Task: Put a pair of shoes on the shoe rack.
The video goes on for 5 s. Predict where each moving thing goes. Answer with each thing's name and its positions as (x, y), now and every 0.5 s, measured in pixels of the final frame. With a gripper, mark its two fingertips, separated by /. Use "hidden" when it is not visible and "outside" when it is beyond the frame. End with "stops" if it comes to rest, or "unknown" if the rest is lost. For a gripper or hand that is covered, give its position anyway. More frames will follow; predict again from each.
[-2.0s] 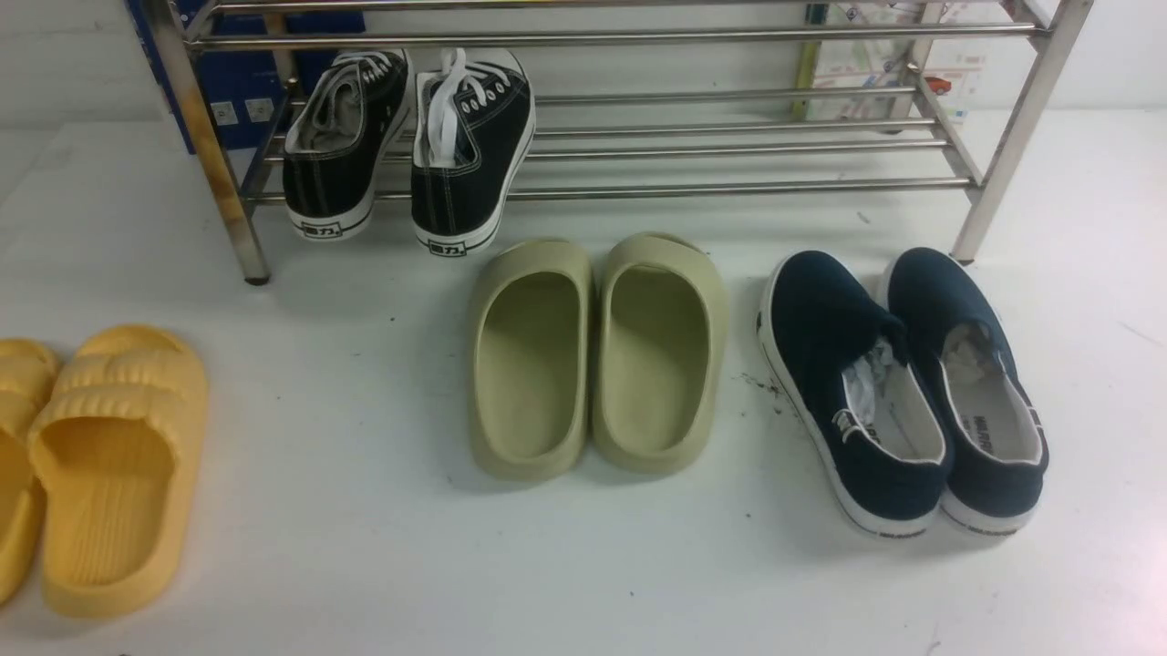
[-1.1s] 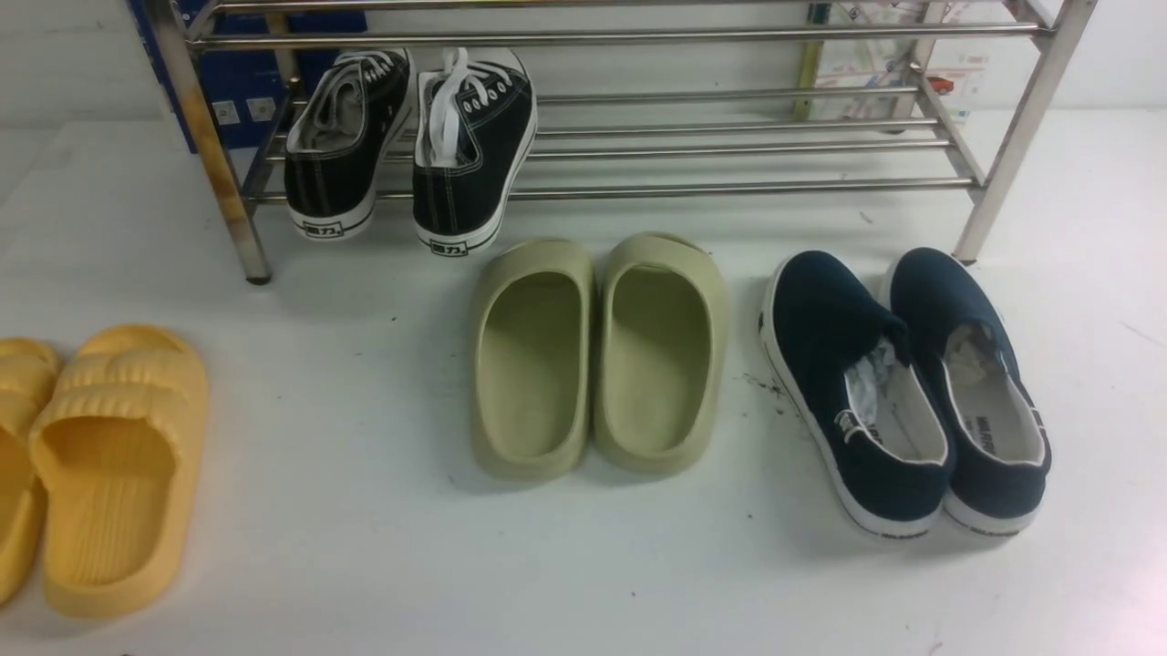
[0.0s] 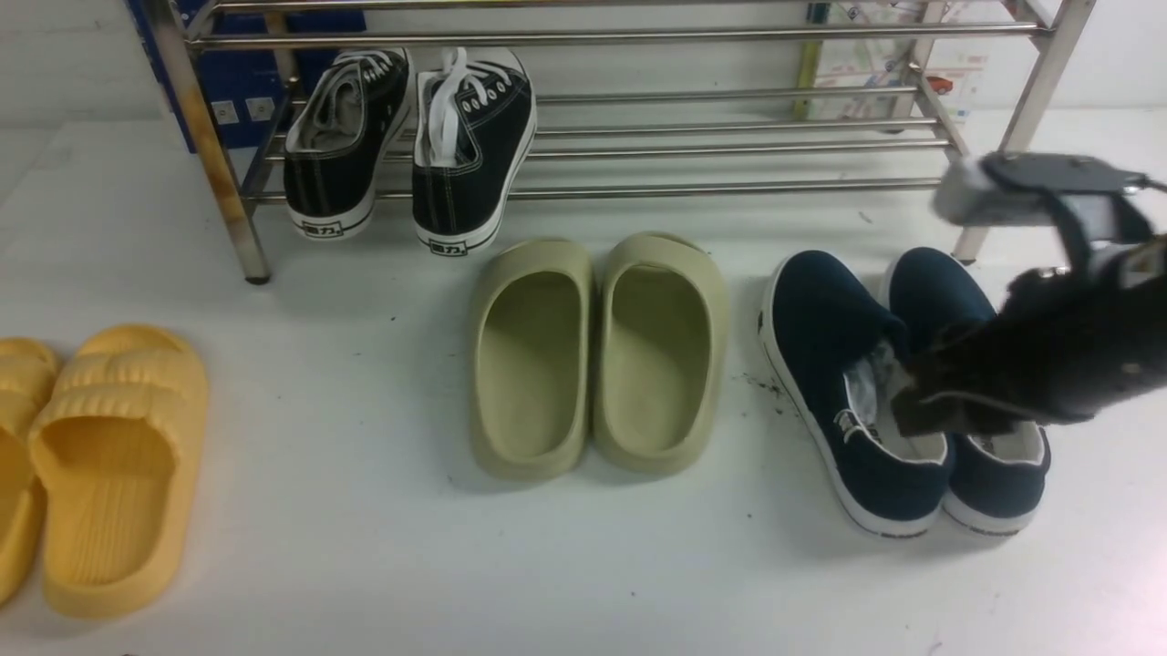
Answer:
navy slip-on shoe: (855, 390) (857, 392) (864, 292) (827, 246) (796, 203) (792, 169) (788, 144) (779, 155) (778, 157) (773, 141) (768, 131)
robot's right gripper: (900, 416)/(946, 410) (842, 480)/(876, 471) (828, 375)/(835, 374) (797, 290)/(803, 289) (750, 264)/(756, 262) (758, 206)/(764, 205) (752, 207)/(766, 203) (767, 174)/(809, 170) (812, 238)/(813, 238) (785, 208)/(785, 207) (777, 194)/(778, 194)

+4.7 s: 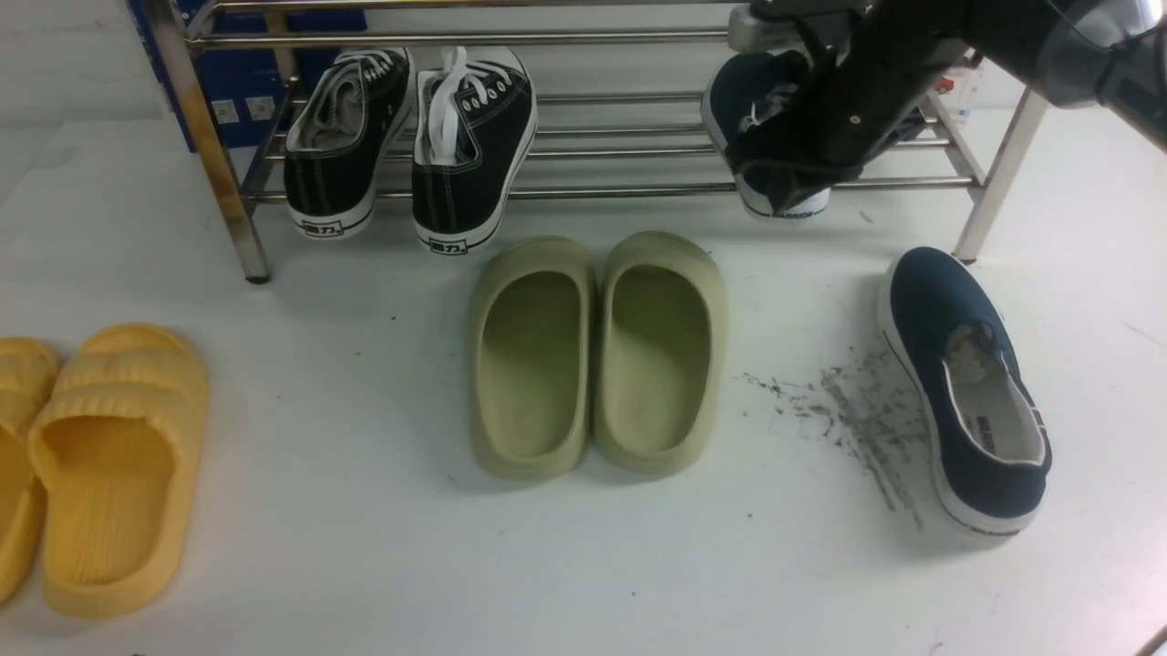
navy slip-on shoe: (965, 388) (965, 388) (965, 388) (965, 388) (981, 356) (962, 286) (934, 209) (910, 166) (894, 152) (890, 148) (888, 140)
robot's right gripper: (780, 195)/(780, 195) (767, 203)/(770, 203) (845, 214)/(890, 209) (952, 413)/(1007, 409) (956, 464)/(962, 463) (964, 320)/(970, 318) (915, 272)/(920, 271) (875, 223)/(880, 223) (855, 180)/(912, 173) (936, 282)/(939, 282) (907, 247)/(907, 247)

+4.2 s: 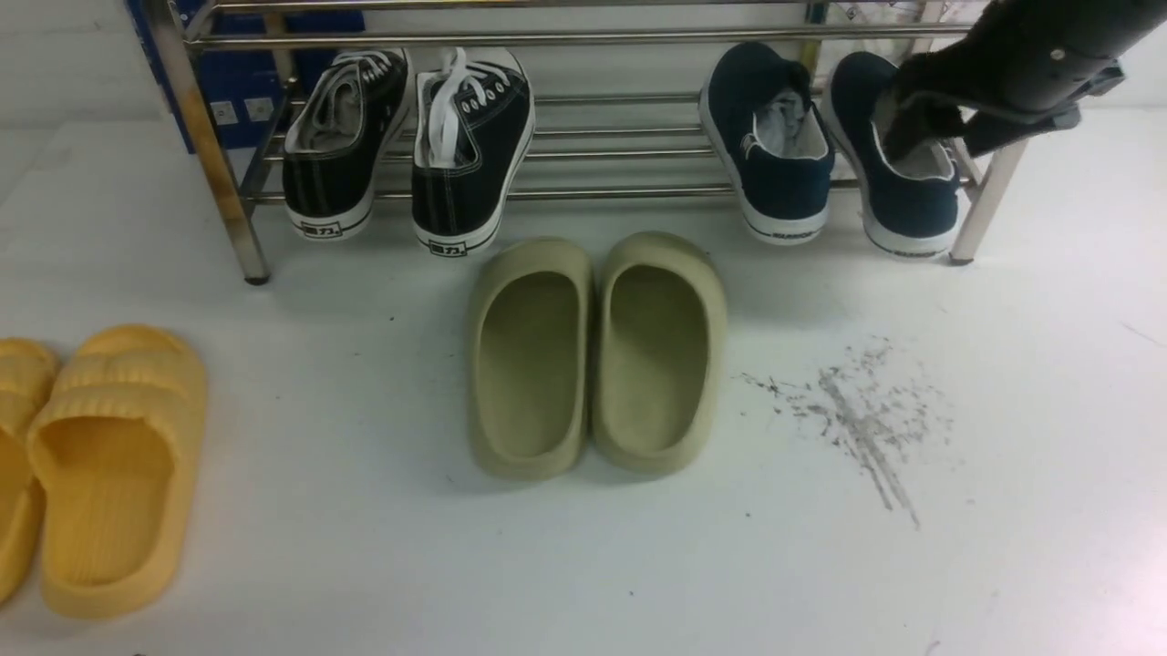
robot's right gripper: (891, 151)/(962, 146) (914, 274)/(914, 274) (906, 243)/(906, 243) (914, 245)/(916, 245) (987, 246)/(987, 246) (1105, 255)/(1105, 255) (1163, 242)/(1165, 241) outside outside stops

